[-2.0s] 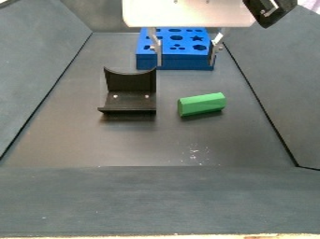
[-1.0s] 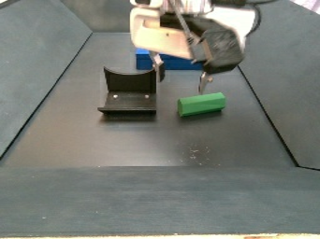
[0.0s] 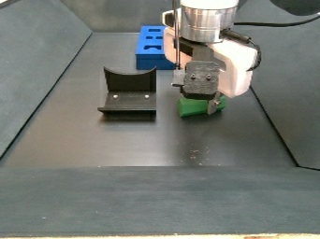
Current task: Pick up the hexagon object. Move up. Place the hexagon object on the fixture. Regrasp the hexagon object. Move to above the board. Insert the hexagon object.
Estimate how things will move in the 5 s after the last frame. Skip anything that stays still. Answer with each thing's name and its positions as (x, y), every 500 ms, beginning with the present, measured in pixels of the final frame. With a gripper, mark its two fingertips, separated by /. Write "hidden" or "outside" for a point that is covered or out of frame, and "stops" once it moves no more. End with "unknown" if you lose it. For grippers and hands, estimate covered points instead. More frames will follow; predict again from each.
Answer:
green hexagonal peg: (202, 104) (202, 104) (202, 107) (201, 107) (201, 106) (204, 87) (207, 69) (211, 47) (203, 45) (182, 52) (166, 54)
gripper: (185, 93)/(209, 111) (193, 99)/(213, 119) (199, 104)/(207, 113) (196, 103)/(205, 112) (196, 101)/(205, 111) (200, 84)/(209, 93) (202, 65)/(212, 74) (207, 38)/(219, 46) (192, 44)/(207, 50) (172, 51)/(189, 56) (157, 57)/(175, 58)

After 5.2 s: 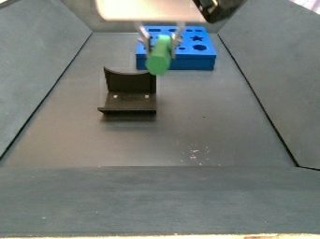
green hexagonal peg: (159, 55) (140, 33) (133, 32) (130, 49) (130, 77) (129, 85) stops
gripper: (149, 53)/(168, 54) (129, 33)/(150, 34) (120, 31)/(141, 30) (120, 55)/(139, 54) (121, 79)/(138, 79) (120, 88)/(136, 87) (106, 76)/(144, 76) (101, 51)/(143, 51) (99, 26)/(143, 24) (104, 8)/(146, 5) (105, 10)/(146, 6)

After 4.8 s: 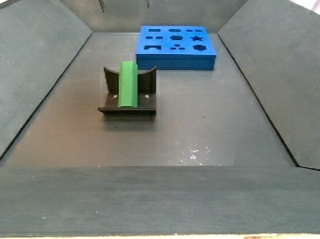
green hexagonal peg: (128, 84) (128, 84) (128, 84) (128, 84) (128, 84) (128, 84) (128, 84) (128, 84) (131, 82) (130, 67) (130, 40)
gripper: (105, 9)/(146, 5) (104, 11)/(146, 6) (104, 10)/(148, 7) (105, 7)/(149, 6) (104, 6)/(149, 3) (109, 26)/(152, 22) (112, 53)/(152, 50) (114, 74)/(151, 71) (124, 80)/(140, 79) (123, 61)/(140, 59) (121, 32)/(140, 30)

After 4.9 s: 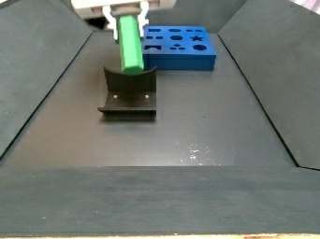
green hexagonal peg: (130, 45) (130, 18) (129, 1) hidden hidden hidden hidden hidden hidden (173, 0) (179, 7)
gripper: (122, 39)/(140, 37) (119, 6)/(140, 4) outside outside outside outside outside outside outside outside outside

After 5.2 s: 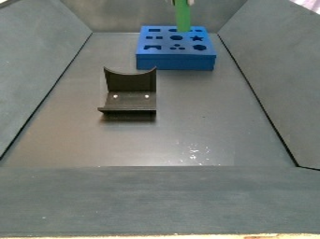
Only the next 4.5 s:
green hexagonal peg: (182, 11) (190, 20) (200, 25) (207, 30) (205, 31) (202, 31) (201, 33) (201, 38) (201, 44) (201, 47)
gripper: (176, 4)/(189, 4) (185, 16)/(197, 17) (196, 24)/(208, 25) (201, 24)/(214, 24) (196, 24)/(209, 25) (194, 27)/(207, 28) (194, 29)/(207, 30) (195, 33)/(207, 35) (195, 41)/(207, 43) (195, 42)/(207, 45)

